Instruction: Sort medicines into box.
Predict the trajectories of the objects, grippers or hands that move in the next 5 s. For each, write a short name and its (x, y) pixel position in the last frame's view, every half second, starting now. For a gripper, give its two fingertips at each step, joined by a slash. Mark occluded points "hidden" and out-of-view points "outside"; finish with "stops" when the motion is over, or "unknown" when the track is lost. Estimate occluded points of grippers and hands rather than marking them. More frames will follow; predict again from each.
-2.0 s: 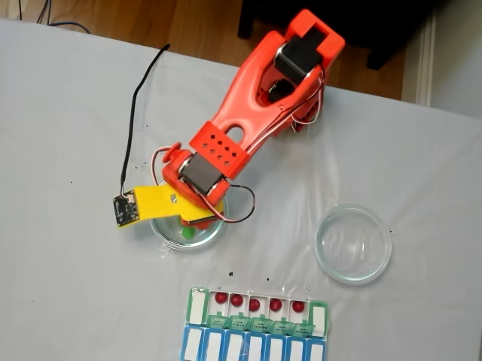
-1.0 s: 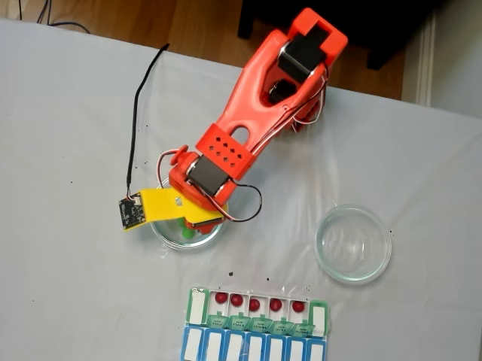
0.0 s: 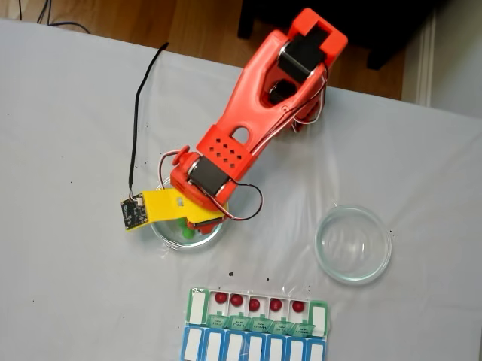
red robot gripper: (197, 209)/(195, 227) (198, 211)/(197, 228) (200, 210)/(199, 227) (201, 210)/(200, 226) (200, 211)/(199, 224) (200, 212)/(199, 225) (201, 213)/(200, 225) (201, 213)/(200, 226) (199, 215)/(199, 228) (198, 223)/(197, 236) (246, 255)/(243, 268)

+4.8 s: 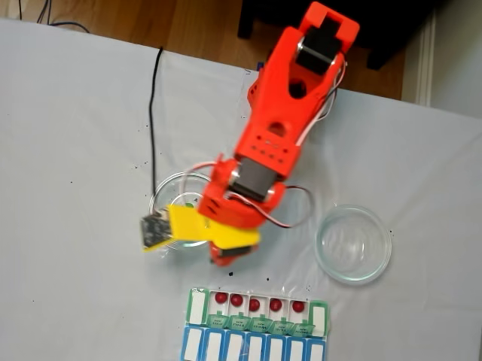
red robot gripper: (223, 241)/(220, 254) (279, 275)/(278, 288) (301, 281)/(302, 294) (300, 292)/(301, 305) (299, 301)/(300, 314) (298, 302)/(300, 324) (293, 298)/(297, 328) (283, 290)/(284, 309) (237, 250)/(235, 265) (202, 219)/(199, 235) (199, 212)/(197, 227)

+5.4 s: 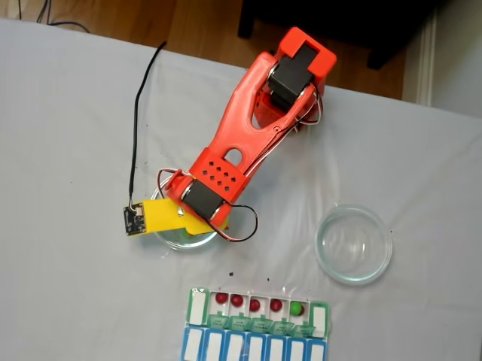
red robot gripper: (200, 208)/(197, 226) (203, 202)/(200, 223) (205, 199)/(200, 222) (206, 198)/(202, 218) (207, 199)/(204, 214) (189, 208)/(186, 221) (191, 241)/(187, 255) (249, 274)/(246, 287) (274, 285)/(274, 298) (277, 291)/(277, 304) (275, 299)/(274, 311)

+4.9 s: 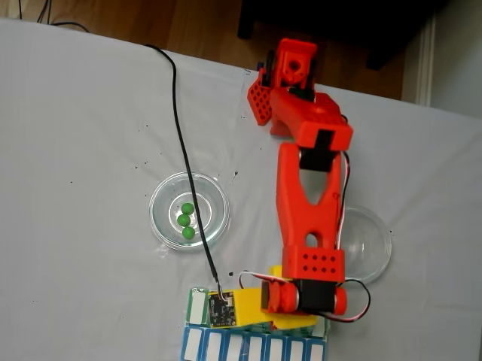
red robot gripper: (274, 298)/(273, 311) (276, 302)/(276, 314) (276, 304)/(276, 317) (276, 303)/(275, 319) (275, 303)/(275, 320) (275, 302)/(274, 321) (263, 281)/(262, 299) (222, 236)/(219, 253) (197, 209)/(193, 226) (192, 200)/(189, 217) (188, 191)/(185, 208)

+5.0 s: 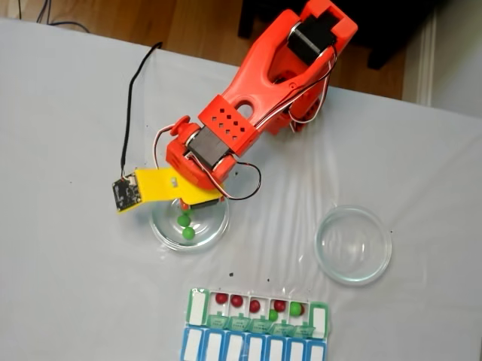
red robot gripper: (188, 191)/(185, 208) (188, 194)/(188, 212) (188, 198)/(191, 216) (188, 200)/(192, 217) (187, 202)/(192, 217) (186, 202)/(191, 216) (187, 202)/(191, 216) (188, 203)/(192, 216) (190, 203)/(193, 215) (192, 201)/(196, 213) (198, 198)/(203, 210)

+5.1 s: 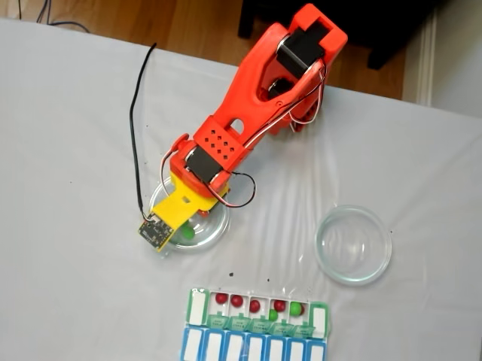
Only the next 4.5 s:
red robot gripper: (200, 198)/(205, 209) (212, 218)/(215, 230) (224, 238)/(226, 250) (236, 258)/(236, 271) (255, 272)/(255, 285) (255, 287)/(255, 300) (256, 294)/(256, 307) (257, 300)/(257, 313) (256, 304)/(256, 317) (261, 303)/(261, 317)

